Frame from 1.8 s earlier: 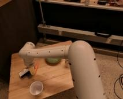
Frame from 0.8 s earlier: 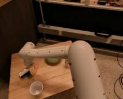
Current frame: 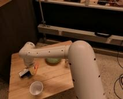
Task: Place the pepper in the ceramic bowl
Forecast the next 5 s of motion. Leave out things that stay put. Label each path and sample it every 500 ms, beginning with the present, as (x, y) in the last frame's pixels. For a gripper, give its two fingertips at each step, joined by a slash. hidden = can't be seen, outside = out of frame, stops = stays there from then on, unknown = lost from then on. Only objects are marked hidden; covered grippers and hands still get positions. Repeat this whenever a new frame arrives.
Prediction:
robot's right gripper: (27, 63)/(33, 74) (28, 62)/(34, 73) (35, 56)/(41, 67) (38, 53)/(45, 63) (38, 53)/(45, 63) (38, 53)/(45, 63) (38, 53)/(45, 63) (38, 53)/(45, 63) (39, 51)/(43, 63) (41, 50)/(39, 62) (42, 49)/(37, 61)

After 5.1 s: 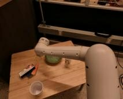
robot's right gripper: (42, 49)/(37, 60) (44, 49)/(38, 60) (47, 51)/(36, 58) (48, 52)/(36, 55) (48, 54)/(36, 52) (47, 55)/(35, 51) (43, 58)/(32, 54) (40, 61)/(28, 57) (41, 66)/(30, 62) (42, 66)/(31, 62) (41, 66)/(32, 62)

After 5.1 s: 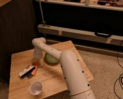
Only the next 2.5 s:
orange pepper: (35, 70) (34, 70) (35, 70) (39, 67) (47, 56) (50, 55)
robot's right gripper: (40, 66)/(32, 63) (37, 65)/(35, 64) (39, 64)/(37, 63) (45, 60)/(43, 59) (51, 52)/(49, 51) (57, 53)/(51, 48)

